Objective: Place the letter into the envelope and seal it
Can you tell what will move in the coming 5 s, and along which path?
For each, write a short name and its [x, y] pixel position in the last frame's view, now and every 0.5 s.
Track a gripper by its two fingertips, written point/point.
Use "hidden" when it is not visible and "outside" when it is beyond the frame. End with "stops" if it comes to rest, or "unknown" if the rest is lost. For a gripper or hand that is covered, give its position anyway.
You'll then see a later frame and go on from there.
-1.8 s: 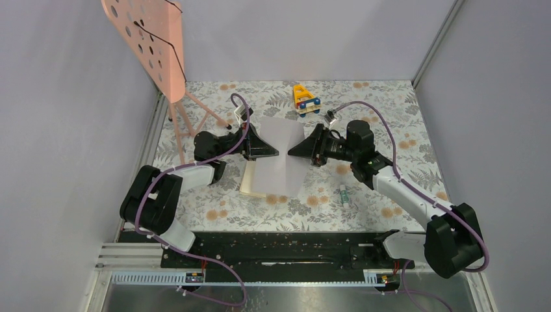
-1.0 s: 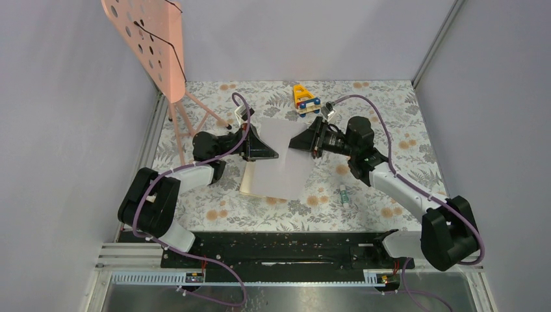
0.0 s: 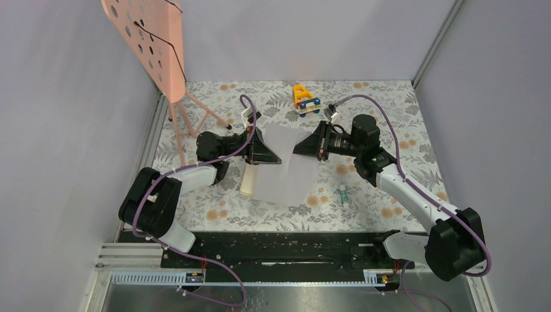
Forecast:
grey envelope: [287, 165] [289, 165] [310, 167] [322, 173] [321, 174] [322, 176] [317, 172] [312, 169] [308, 167] stops
robot's left gripper: [282, 160]/[281, 160] [283, 161]/[280, 158] [287, 160]/[301, 163] [293, 171]/[309, 178] [306, 166]/[321, 173] [309, 168]/[322, 175] [304, 162]/[314, 167] [299, 161]/[309, 166] [302, 165]/[303, 166] [298, 160]/[299, 160] [298, 160]/[299, 160]
robot's right gripper: [291, 150]/[292, 150] [296, 150]/[296, 150] [323, 155]/[323, 155] [327, 159]/[327, 159] [325, 160]/[325, 160] [324, 159]/[324, 159] [324, 157]/[324, 157] [321, 157]/[321, 157] [315, 160]/[321, 163] [311, 165]/[312, 165] [315, 166]/[315, 166]

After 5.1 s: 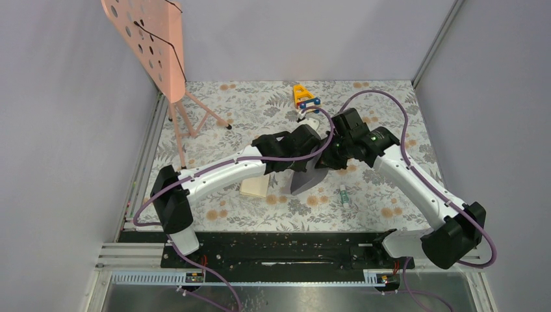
grey envelope: [309, 172] [320, 175] [326, 178] [328, 180] [329, 182] [328, 181] [326, 181] [325, 180] [321, 176] [311, 171] [307, 174]
cream folded letter: [256, 178] [256, 178] [256, 178] [256, 178] [256, 178] [256, 178] [256, 179] [262, 178] [255, 167] [268, 172] [276, 182]
robot's left gripper: [299, 162]/[301, 162] [309, 170]/[313, 171] [314, 171]/[319, 172] [304, 171]/[308, 171] [264, 160]/[275, 160] [238, 176]/[258, 173] [243, 176]/[257, 173] [254, 172]/[254, 172] [253, 160]/[253, 160] [271, 163]/[271, 163] [270, 170]/[275, 169]
robot's right gripper: [316, 167]/[316, 167] [327, 172]/[327, 172] [328, 173]/[328, 173] [332, 177]/[332, 177] [331, 177]/[331, 177] [329, 176]/[329, 176] [327, 175]/[327, 175] [326, 174]/[326, 174] [324, 172]/[324, 172] [311, 163]/[311, 163] [309, 166]/[309, 166]

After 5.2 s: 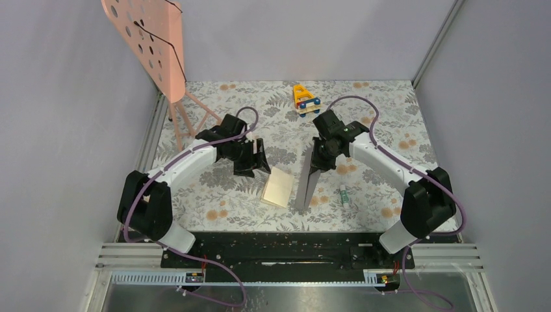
grey envelope: [307, 179] [306, 191] [301, 189] [294, 183] [287, 178] [288, 178] [290, 178] [304, 179] [313, 179] [319, 177] [309, 175]
cream folded letter: [277, 187] [277, 187] [277, 185] [275, 181] [275, 178] [271, 177] [266, 175] [265, 178] [267, 179] [269, 178] [275, 170]
robot's left gripper: [255, 176]/[270, 172] [257, 192]/[274, 187] [267, 192]/[280, 187] [267, 190]/[282, 184] [264, 190]/[281, 182] [255, 185]/[274, 179] [252, 182]/[272, 176] [246, 173]/[268, 170] [248, 175]/[270, 171] [262, 177]/[267, 175] [264, 159]/[265, 159]
robot's right gripper: [311, 173]/[311, 173] [317, 189]/[317, 189] [308, 185]/[308, 185] [299, 180]/[299, 180] [293, 172]/[293, 172] [292, 172]/[292, 172] [293, 172]/[293, 172] [306, 174]/[306, 174] [326, 168]/[326, 168] [325, 171]/[325, 171] [319, 172]/[319, 172]

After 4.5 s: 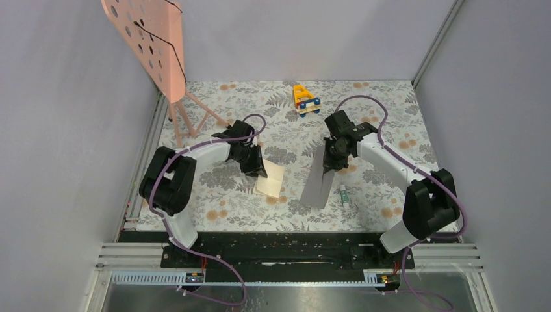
grey envelope: [319, 177] [308, 175] [300, 174] [298, 174] [296, 173] [294, 172] [293, 171] [291, 172] [290, 174] stops
cream folded letter: [269, 178] [275, 169] [279, 168] [280, 177] [282, 181] [284, 180] [280, 181] [277, 181] [274, 182] [276, 178] [277, 174]
robot's left gripper: [264, 177]/[267, 176] [265, 157]/[265, 157] [279, 169]/[279, 169] [284, 178]/[284, 178] [287, 177]/[287, 177] [292, 177]/[292, 177] [289, 174]/[290, 174] [281, 175]/[282, 175] [279, 177]/[279, 177] [276, 173]/[277, 173] [270, 167]/[271, 167]
robot's right gripper: [325, 171]/[325, 171] [318, 172]/[318, 172] [301, 169]/[301, 169] [300, 169]/[300, 169] [298, 169]/[298, 169] [295, 168]/[295, 168] stops

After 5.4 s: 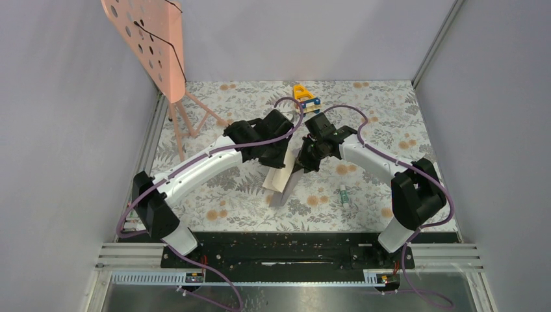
grey envelope: [288, 177] [287, 178] [291, 188] [299, 179] [306, 165] [318, 176] [315, 181] [310, 182] [309, 181] [307, 182] [300, 182]
cream folded letter: [279, 171] [272, 175] [262, 172] [260, 173] stops
robot's left gripper: [281, 166]/[282, 166] [290, 174]/[290, 174] [269, 168]/[270, 168] [253, 157]/[277, 157] [258, 142]/[276, 142] [273, 162]/[292, 161] [287, 183]/[306, 184] [294, 185]/[312, 186] [296, 182]/[311, 184] [294, 179]/[309, 182] [287, 180]/[304, 182]
robot's right gripper: [292, 172]/[292, 172] [291, 172]/[291, 172] [294, 182]/[294, 182] [298, 179]/[298, 179] [304, 159]/[304, 159] [322, 171]/[322, 171] [315, 173]/[315, 173] [311, 173]/[311, 173] [313, 172]/[313, 172] [314, 171]/[314, 171] [305, 173]/[305, 173]

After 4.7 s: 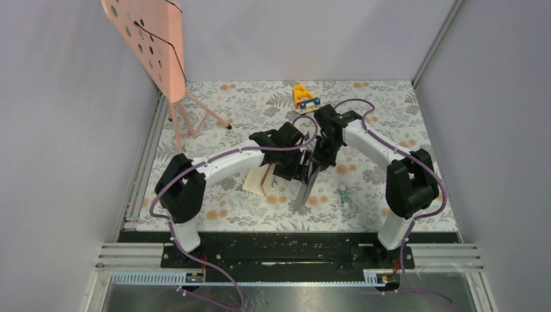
grey envelope: [307, 182] [297, 182] [293, 183] [317, 176] [329, 175] [322, 181] [323, 189] [313, 186] [307, 184] [316, 184] [321, 187]
robot's left gripper: [292, 180]/[307, 183] [282, 180]/[296, 178] [282, 179]/[295, 178] [281, 177]/[295, 176] [282, 176]/[296, 175] [294, 177]/[309, 175] [302, 180]/[316, 178] [299, 184]/[310, 183] [299, 184]/[310, 183] [295, 182]/[306, 182] [299, 181]/[311, 179]
robot's right gripper: [312, 173]/[312, 173] [300, 174]/[300, 174] [295, 174]/[295, 174] [328, 171]/[328, 171] [332, 165]/[332, 165] [325, 170]/[325, 170] [319, 179]/[319, 179] [312, 175]/[312, 175] [308, 174]/[308, 174] [322, 177]/[322, 177] [324, 178]/[324, 178]

